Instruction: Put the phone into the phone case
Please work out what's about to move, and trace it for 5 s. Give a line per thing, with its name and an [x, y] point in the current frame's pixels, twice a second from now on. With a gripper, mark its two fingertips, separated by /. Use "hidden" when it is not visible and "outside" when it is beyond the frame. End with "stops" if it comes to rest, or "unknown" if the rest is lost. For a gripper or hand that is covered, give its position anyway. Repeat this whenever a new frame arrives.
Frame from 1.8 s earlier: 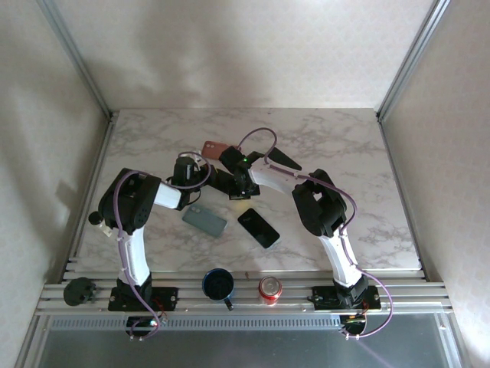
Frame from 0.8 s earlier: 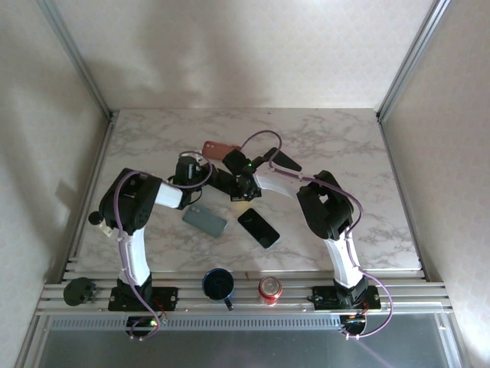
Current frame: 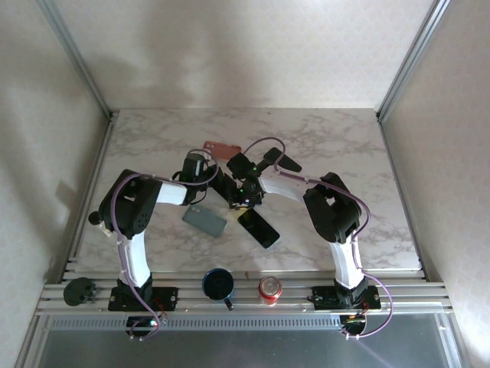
black phone in dark case: [227, 187] [234, 189] [239, 189] stops
robot's left gripper: [222, 174]/[222, 174] [226, 177]/[226, 177] [228, 176]/[228, 176] [235, 171]/[235, 171] [237, 170]/[237, 170] [233, 175]/[233, 175] [231, 176]/[231, 176] stops
robot's right gripper: [235, 208]/[240, 208] [245, 204]/[253, 204] [243, 197]/[254, 198] [254, 187]/[258, 188] [262, 194]/[263, 195] [263, 193]/[266, 194] [266, 199]/[269, 200] [264, 200]/[267, 201] [261, 203]/[262, 203] [257, 201]/[257, 201] [257, 202]/[257, 202]

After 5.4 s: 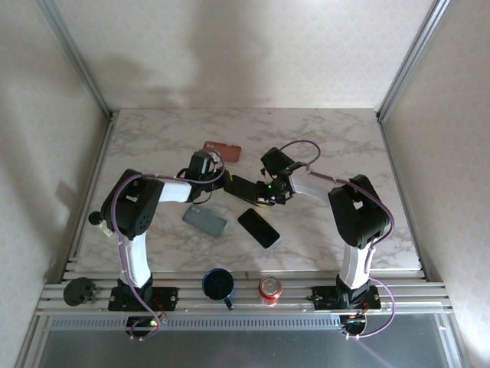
robot's right gripper: [258, 203]/[258, 203] [257, 204]/[257, 205] [257, 206]/[257, 206] [251, 203]/[251, 203] [258, 181]/[258, 181] [261, 187]/[261, 187] [262, 191]/[262, 191] [261, 192]/[261, 192] [260, 195]/[260, 195] [255, 195]/[255, 195] [254, 195]/[254, 195]

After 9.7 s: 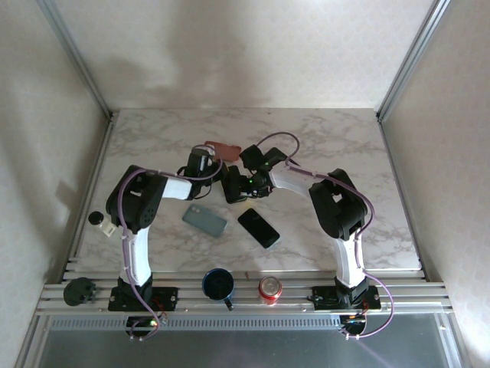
black phone in dark case: [234, 184] [233, 187] [234, 188] [234, 188] [234, 188] [234, 188] [234, 188] [233, 188] [229, 187] [222, 187] [212, 182]
robot's left gripper: [226, 169]/[226, 169] [230, 170]/[230, 170] [230, 170]/[230, 170] [230, 170]/[230, 170] [230, 170]/[230, 170] [230, 170]/[230, 170] [230, 170]/[230, 170] [230, 170]/[230, 170] [227, 172]/[227, 172] [215, 173]/[215, 173] [202, 166]/[202, 166]
robot's right gripper: [244, 197]/[244, 197] [243, 203]/[243, 203] [247, 204]/[248, 204] [244, 201]/[244, 201] [242, 200]/[242, 200] [242, 201]/[243, 201] [242, 202]/[242, 202] [242, 207]/[242, 207] [241, 207]/[241, 207] [235, 202]/[235, 202] [223, 195]/[223, 195]

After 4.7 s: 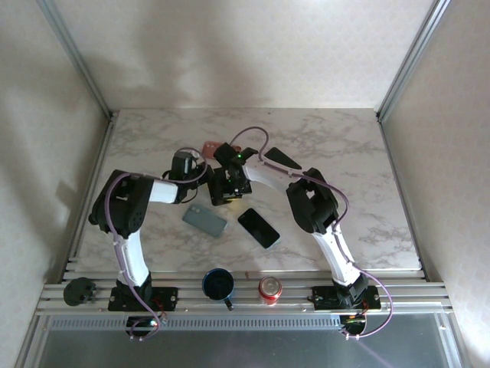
black phone in dark case: [219, 186] [207, 180] [198, 174] [193, 169] stops
robot's left gripper: [211, 171]/[211, 171] [197, 162]/[197, 162] [190, 168]/[190, 168] [185, 168]/[185, 168] [183, 169]/[183, 169] [187, 172]/[187, 172] [191, 177]/[191, 177] [191, 189]/[191, 189] stops
robot's right gripper: [230, 200]/[230, 200] [218, 192]/[218, 192] [205, 185]/[205, 185] [197, 182]/[197, 182] [200, 178]/[200, 178] [217, 145]/[227, 146] [237, 169]/[248, 168] [235, 174]/[248, 172] [232, 152]/[242, 152] [239, 155]/[246, 155] [242, 158]/[244, 158]

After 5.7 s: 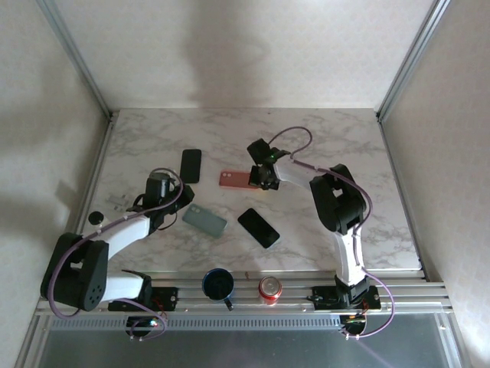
robot's left gripper: [191, 191]/[191, 191] [190, 191]/[190, 191] [194, 192]/[194, 192] [198, 184]/[201, 182] stops
robot's right gripper: [260, 185]/[260, 185] [248, 199]/[253, 201] [267, 171]/[278, 173] [283, 148]/[301, 150] [276, 152]/[297, 153] [275, 160]/[296, 161] [267, 171]/[289, 171] [265, 158]/[288, 153] [266, 167]/[287, 161] [268, 169]/[285, 162] [269, 168]/[284, 163]

